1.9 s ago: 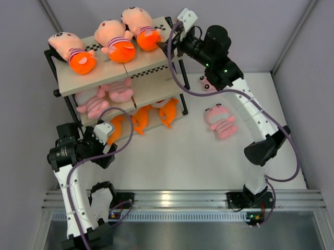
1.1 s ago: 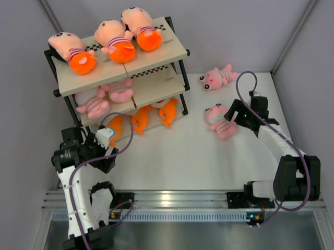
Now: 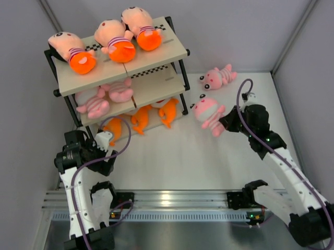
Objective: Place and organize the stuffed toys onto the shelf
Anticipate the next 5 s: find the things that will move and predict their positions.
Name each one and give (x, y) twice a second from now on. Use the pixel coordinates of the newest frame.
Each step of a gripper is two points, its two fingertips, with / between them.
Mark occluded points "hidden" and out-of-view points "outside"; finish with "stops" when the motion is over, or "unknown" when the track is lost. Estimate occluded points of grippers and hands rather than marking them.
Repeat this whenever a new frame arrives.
pink striped plush toy: (208, 115) (179, 103) (162, 86) (148, 84) (139, 82) stops
pink striped plush toy: (217, 78) (217, 78) (217, 78) (217, 78) (217, 78) (217, 78) (217, 78) (217, 78) (215, 78) (211, 78) (214, 85)
robot's left gripper: (96, 161)/(112, 169) (95, 160)/(112, 169) (95, 160)/(112, 169) (95, 160)/(112, 169) (96, 161)/(113, 170) (96, 161)/(113, 170) (97, 162)/(113, 171) (96, 157)/(112, 167) (94, 155)/(111, 165) (91, 156)/(109, 165) (91, 156)/(108, 165)
robot's right gripper: (222, 119)/(222, 119) (195, 109)/(196, 109) (173, 91)/(174, 91) (153, 86)/(154, 87) (146, 84)/(151, 87) (149, 83)/(162, 85) (212, 75)/(227, 76) (235, 69)/(245, 73) (228, 75)/(235, 81) (221, 72)/(227, 77) (224, 82)/(224, 82)

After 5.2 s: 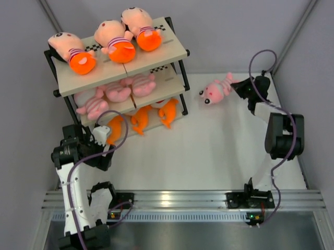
pink striped plush toy: (217, 90) (199, 102) (166, 134) (148, 135) (146, 132) (149, 139) (150, 146) (167, 134) (182, 114) (184, 88) (182, 80)
robot's left gripper: (93, 157)/(110, 164) (102, 151)/(117, 158) (123, 142)/(134, 157) (130, 138)/(140, 153) (134, 142)/(134, 142) (137, 149)/(137, 149) (137, 153)/(137, 153) (134, 151)/(136, 159) (112, 141)/(123, 154) (105, 143)/(118, 154) (105, 144)/(118, 155)
robot's right gripper: (232, 85)/(232, 86) (224, 94)/(224, 95) (181, 122)/(181, 122) (160, 127)/(161, 127) (154, 132)/(158, 133) (172, 127)/(183, 116) (162, 138)/(164, 123) (161, 142)/(161, 141) (200, 104)/(201, 104) (195, 83)/(196, 83) (192, 78)/(193, 78)

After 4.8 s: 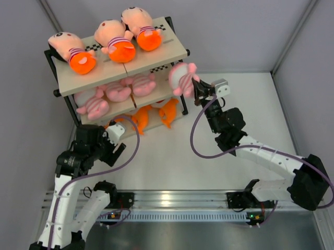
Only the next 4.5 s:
pink striped plush toy: (183, 79) (178, 81) (174, 79) (170, 75) (166, 74) stops
robot's left gripper: (105, 144)/(118, 155) (105, 145)/(119, 156) (105, 145)/(118, 156) (105, 145)/(118, 156) (105, 146)/(118, 157) (104, 148)/(117, 159) (101, 153)/(114, 163) (95, 158)/(110, 167) (87, 160)/(104, 165) (83, 163)/(101, 167)
robot's right gripper: (194, 77)/(195, 77) (189, 81)/(190, 81) (188, 83)/(189, 83) (183, 78)/(184, 79) (177, 76)/(178, 76) (172, 76)/(182, 79) (180, 76)/(199, 78) (200, 106)/(220, 103) (214, 124)/(233, 124) (213, 124)/(232, 124)

